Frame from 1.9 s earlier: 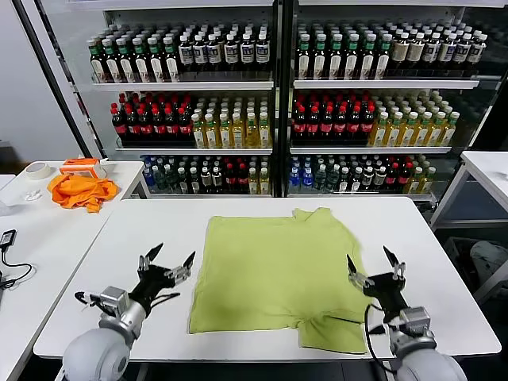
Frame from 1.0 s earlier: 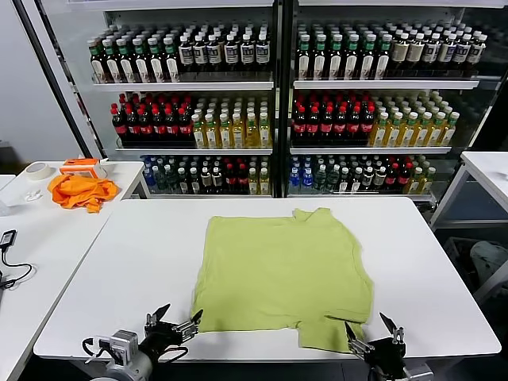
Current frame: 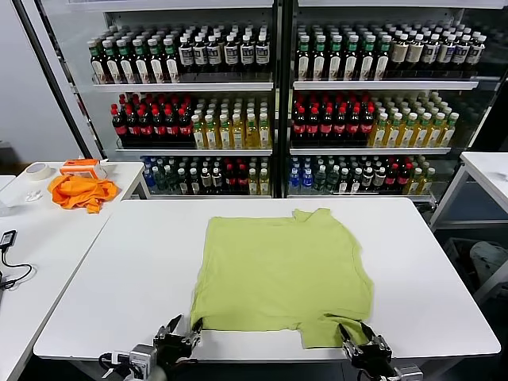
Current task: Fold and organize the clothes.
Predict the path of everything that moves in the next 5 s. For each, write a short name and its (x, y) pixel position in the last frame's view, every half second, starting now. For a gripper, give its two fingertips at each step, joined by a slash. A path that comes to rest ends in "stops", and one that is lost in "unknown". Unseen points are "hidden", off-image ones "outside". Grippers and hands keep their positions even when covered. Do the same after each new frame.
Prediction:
light green T-shirt: (283, 274) (283, 274) (281, 279) (278, 285) (278, 279) (278, 272) (278, 270) (278, 270) (278, 270) (278, 270) (276, 276)
robot's left gripper: (181, 322)/(199, 325) (195, 319)/(197, 319) (182, 314)/(183, 314) (173, 324)/(175, 324) (183, 296)/(185, 296) (193, 277)/(195, 278) (193, 268)/(194, 268) (175, 264)/(190, 266) (170, 275)/(197, 278) (182, 291)/(204, 295) (195, 295)/(200, 296)
robot's right gripper: (356, 329)/(341, 331) (346, 326)/(344, 327) (350, 333)/(348, 333) (350, 332)/(347, 332) (354, 303)/(351, 303) (355, 293)/(353, 293) (349, 292)/(345, 292) (369, 289)/(346, 294) (382, 303)/(350, 307) (371, 309)/(348, 311) (358, 309)/(354, 309)

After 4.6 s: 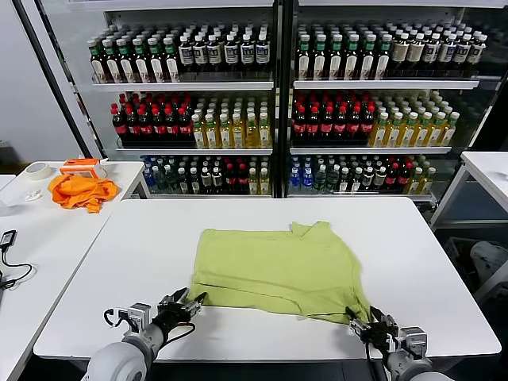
light green T-shirt: (278, 270) (276, 277) (274, 284) (271, 291) stops
robot's left gripper: (185, 293)/(203, 296) (195, 295)/(197, 295) (185, 302)/(186, 303) (169, 310)/(176, 312) (157, 277)/(182, 283) (167, 254)/(194, 260) (174, 242)/(198, 247) (177, 243)/(201, 248) (187, 247)/(199, 249) (192, 244)/(194, 245) (189, 250)/(190, 250)
robot's right gripper: (367, 309)/(349, 310) (358, 310)/(355, 310) (359, 322)/(356, 322) (363, 325)/(350, 327) (371, 277)/(340, 282) (353, 239)/(324, 240) (332, 237)/(306, 237) (328, 238)/(303, 238) (320, 240)/(310, 240) (319, 234)/(318, 233) (326, 237)/(324, 237)

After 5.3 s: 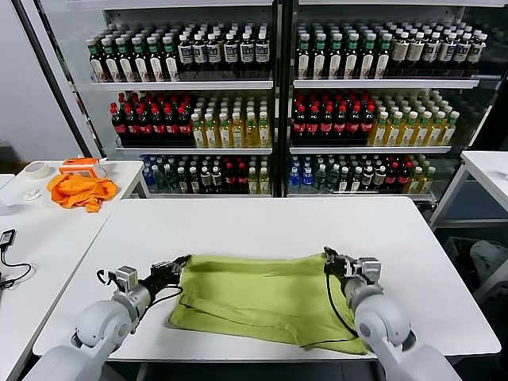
light green T-shirt: (269, 300) (269, 307) (269, 308) (269, 309) (269, 309) (269, 309) (270, 309) (225, 303) (181, 297) (205, 298) (217, 298)
robot's left gripper: (187, 256)/(189, 257) (187, 268)/(188, 269) (190, 279)/(192, 279) (180, 275)/(193, 278) (173, 289)/(201, 291) (178, 292)/(201, 293) (192, 291)/(197, 291) (168, 280)/(170, 281) (98, 264)/(101, 264) (162, 264)/(165, 264) (215, 265)/(217, 266)
robot's right gripper: (328, 252)/(326, 252) (329, 272)/(326, 272) (333, 281)/(331, 281) (342, 280)/(326, 282) (348, 283)/(317, 287) (348, 284)/(316, 288) (348, 286)/(316, 289) (351, 280)/(319, 284) (357, 268)/(324, 272) (362, 266)/(329, 270) (364, 266)/(332, 269)

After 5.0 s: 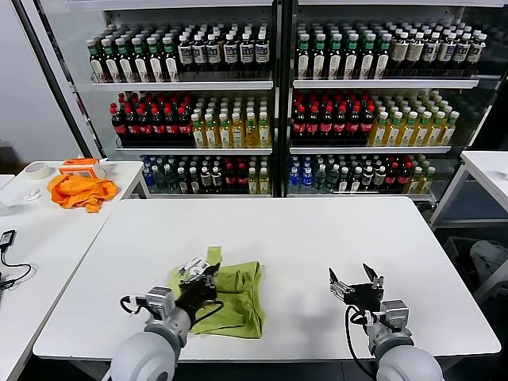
light green T-shirt: (217, 298) (216, 300) (216, 300) (216, 300) (216, 300) (216, 298) (156, 291) (127, 286) (162, 290) (198, 294) (212, 296)
robot's left gripper: (215, 265)/(217, 266) (238, 271)/(247, 272) (188, 266)/(214, 266) (160, 286)/(191, 286) (171, 292)/(189, 292) (180, 289)/(182, 289) (122, 265)/(124, 265) (129, 249)/(131, 249) (232, 264)/(235, 264) (229, 247)/(251, 252) (174, 243)/(206, 250)
robot's right gripper: (364, 266)/(332, 269) (362, 266)/(329, 270) (359, 263)/(327, 267) (359, 265)/(327, 269) (359, 265)/(327, 269) (360, 266)/(328, 270) (361, 266)/(329, 270) (363, 262)/(330, 267) (365, 260)/(332, 264) (346, 258)/(315, 263) (288, 270)/(259, 278)

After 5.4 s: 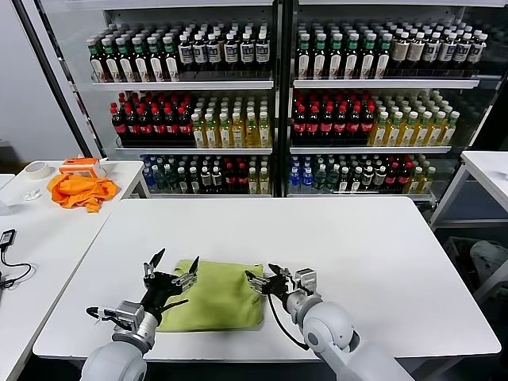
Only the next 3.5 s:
light green T-shirt: (212, 296) (211, 296) (233, 280) (255, 267) (260, 264) stops
robot's left gripper: (164, 250)/(196, 257) (159, 253)/(191, 259) (155, 252)/(188, 258) (152, 247)/(184, 254) (153, 241)/(185, 247) (160, 227)/(191, 233) (157, 221)/(188, 227) (150, 217)/(182, 224)
robot's right gripper: (270, 266)/(247, 273) (254, 268)/(246, 270) (267, 252)/(265, 253) (291, 237)/(289, 238) (315, 226)/(303, 232) (363, 210)/(334, 220) (383, 205)/(351, 214) (383, 206)/(351, 216)

